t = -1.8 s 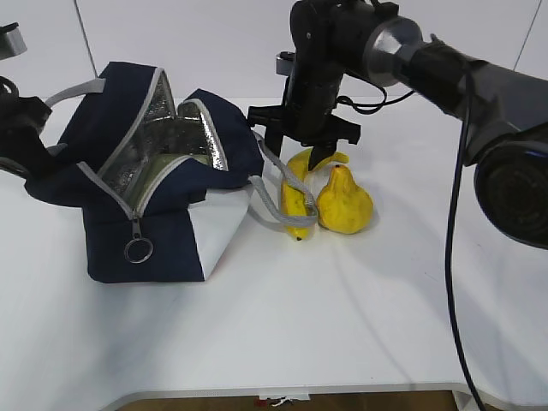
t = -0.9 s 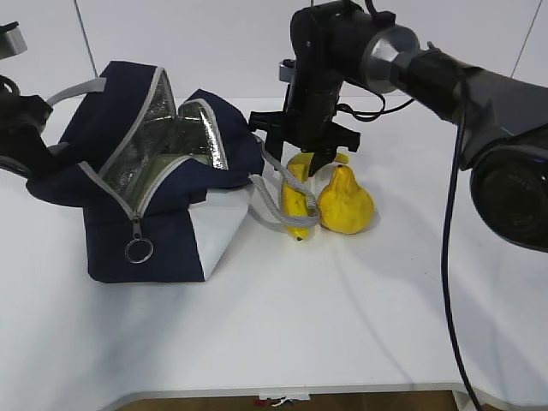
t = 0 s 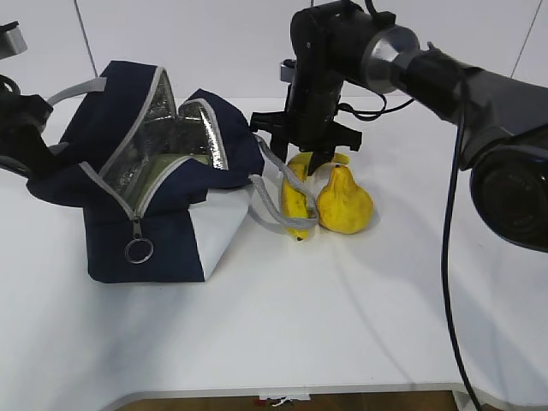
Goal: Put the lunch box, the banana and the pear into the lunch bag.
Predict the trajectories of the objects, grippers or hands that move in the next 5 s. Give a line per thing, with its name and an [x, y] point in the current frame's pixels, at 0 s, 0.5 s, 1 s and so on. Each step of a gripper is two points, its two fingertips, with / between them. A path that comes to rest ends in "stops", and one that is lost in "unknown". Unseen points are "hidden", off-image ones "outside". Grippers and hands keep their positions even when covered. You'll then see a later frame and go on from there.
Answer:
navy lunch bag: [154, 176] [154, 176] [154, 176] [154, 176] [154, 176] [154, 176] [155, 175] [160, 171] stops
yellow banana: [299, 189] [299, 189] [300, 188] [298, 146] [296, 99] [285, 45] [248, 12] [182, 54] [167, 116] [170, 147] [164, 145]
robot's left gripper: [78, 177]/[78, 177] [78, 177]/[78, 177] [78, 177]/[78, 177] [78, 177]/[78, 177] [78, 177]/[78, 177] [78, 177]/[78, 177] [79, 177]/[79, 177] [103, 158]/[103, 158] [116, 136]/[116, 136] stops
robot's right gripper: [283, 168]/[309, 172] [281, 172]/[307, 176] [285, 172]/[305, 175] [280, 136]/[299, 140] [283, 68]/[304, 71] [275, 5]/[298, 8] outside [167, 7]/[189, 24] [151, 84]/[170, 99] [158, 113]/[176, 125] [153, 110]/[179, 127]

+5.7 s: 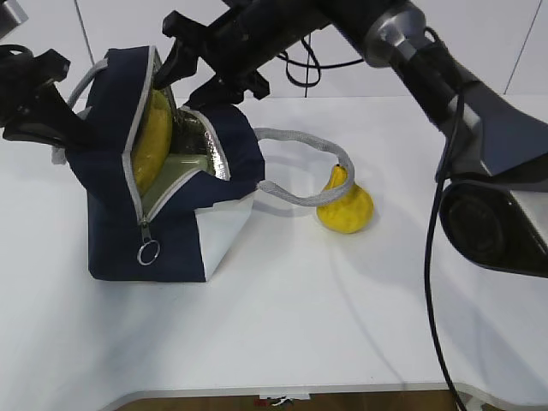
yellow banana: [152, 141] [152, 141] [152, 143] [152, 146] [152, 150] stops
robot's left gripper: [112, 142]/[112, 142] [112, 146]/[112, 146] [112, 150]/[112, 150] [107, 160]/[107, 160] [104, 163]/[104, 163] [102, 167]/[102, 167] stops
robot's right gripper: [156, 86]/[188, 104] [228, 16]/[263, 18] [303, 4]/outside [308, 63]/[341, 53] [391, 135]/[426, 116] [383, 162]/[417, 145] [361, 178]/[394, 163] [329, 184]/[361, 173] [318, 176]/[349, 163] [329, 165]/[360, 151] [327, 187]/[357, 172]

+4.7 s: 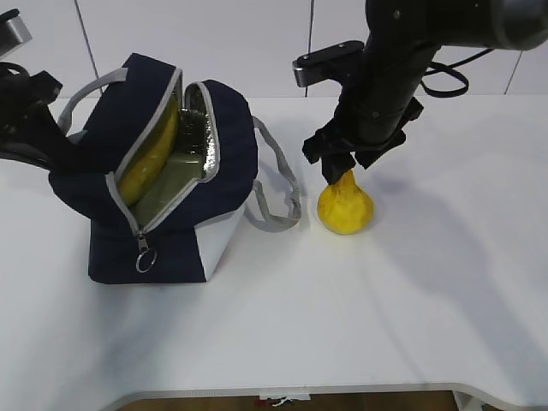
navy lunch bag: [156, 170] [156, 170] [156, 170] [156, 170] [156, 169] [157, 169] [157, 169] [157, 169] [157, 169] [157, 169] [179, 164]
yellow banana: [150, 153] [150, 153] [150, 153] [150, 153] [150, 153] [150, 153] [149, 153] [148, 153] [147, 153] [147, 153] [169, 153]
yellow pear: [345, 205] [346, 204] [346, 205] [318, 164] [263, 108] [186, 119] [173, 161] [168, 172] [167, 173] [167, 173] [187, 171]
green lunch box: [166, 187] [166, 187] [166, 187] [166, 187] [166, 187] [166, 187] [166, 187] [166, 187] [166, 187] [166, 187] [184, 189]
robot's right gripper: [328, 180]/[359, 165] [327, 194]/[357, 179] [332, 193]/[353, 182] [341, 174]/[357, 167] [255, 77]/[274, 78] [192, 93]/[210, 99] [171, 102]/[207, 116] [230, 124]/[268, 126] [230, 146]/[268, 148] [224, 166]/[261, 170] [233, 173]/[246, 175]

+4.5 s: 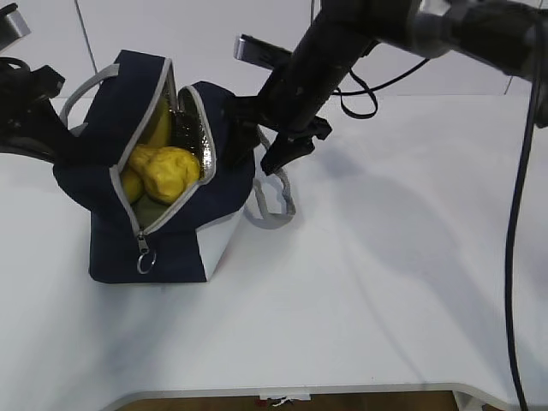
navy lunch bag: [157, 169] [180, 164] [204, 159] [274, 154] [298, 164] [304, 166] stops
yellow banana: [147, 153] [170, 153] [193, 152] [262, 154] hidden hidden hidden hidden hidden hidden hidden
yellow pear: [167, 173] [188, 171] [209, 170] [273, 139] [298, 152] [311, 155] [320, 154] stops
green lunch box: [166, 187] [184, 189] [203, 191] hidden hidden hidden hidden hidden hidden hidden hidden
robot's left gripper: [104, 160]/[104, 160] [103, 160]/[103, 160] [137, 153]/[137, 153] [234, 123]/[234, 123] [263, 144]/[266, 142] [261, 136]/[285, 112] [206, 135]/[232, 120] [119, 145]/[149, 144] [79, 153]/[108, 154] [97, 151]/[125, 148] [102, 150]/[130, 146]
robot's right gripper: [223, 167]/[260, 171] [235, 173]/[245, 175] [277, 127]/[277, 127] [336, 85]/[337, 84] [334, 96]/[343, 94] [326, 73]/[360, 67] [346, 63]/[381, 60] [387, 101]/[425, 98] [423, 154]/[460, 145] [396, 141]/[432, 132] [387, 217]/[418, 196]

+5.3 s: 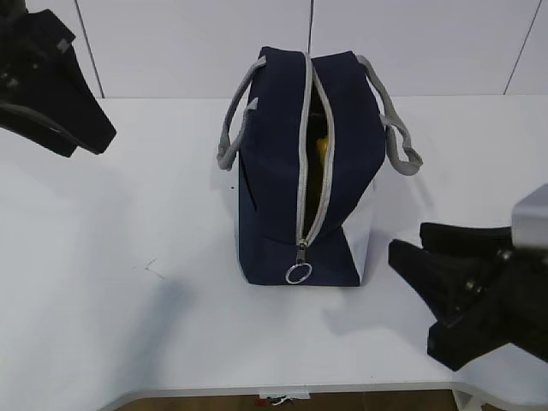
robot's right gripper: [395, 262]/[424, 244] [332, 316]/[356, 293] [301, 325]/[323, 305] [289, 294]/[312, 280] [268, 298]/[291, 281] [269, 297]/[292, 280] [283, 295]/[302, 282] [288, 289]/[302, 280] [294, 290]/[300, 286] [302, 283]/[303, 282] [322, 257]/[323, 257]

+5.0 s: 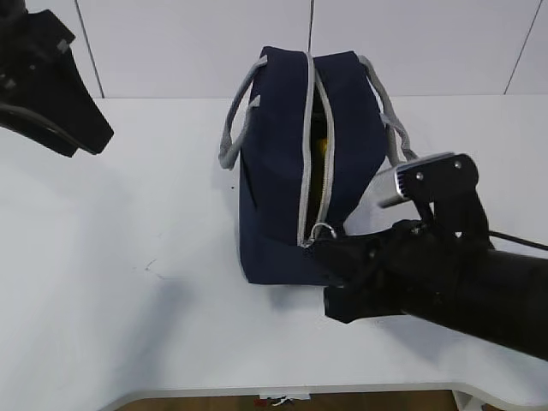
navy lunch bag: [308, 166] [310, 158] [300, 153] [290, 150] [287, 153] [287, 154] [284, 157] [276, 163] [266, 173] [257, 181] [251, 186]
robot's left gripper: [104, 150]/[128, 146] [104, 150]/[128, 146] [102, 149]/[125, 147] [128, 136]/[148, 138] [192, 147]/[212, 150] [226, 120]/[246, 126] [254, 128]/[258, 128] [245, 159]/[245, 159] [227, 168]/[227, 168] [205, 192]/[205, 192] [201, 201]/[201, 201]
robot's right gripper: [320, 262]/[321, 261] [324, 182]/[326, 182] [318, 113]/[319, 113] [257, 85]/[259, 86] [256, 94]/[258, 94] [256, 100]/[257, 100] [253, 103]/[254, 103] [267, 87]/[268, 87] [293, 61]/[295, 60] [305, 54]/[306, 54] [312, 37]/[314, 36]

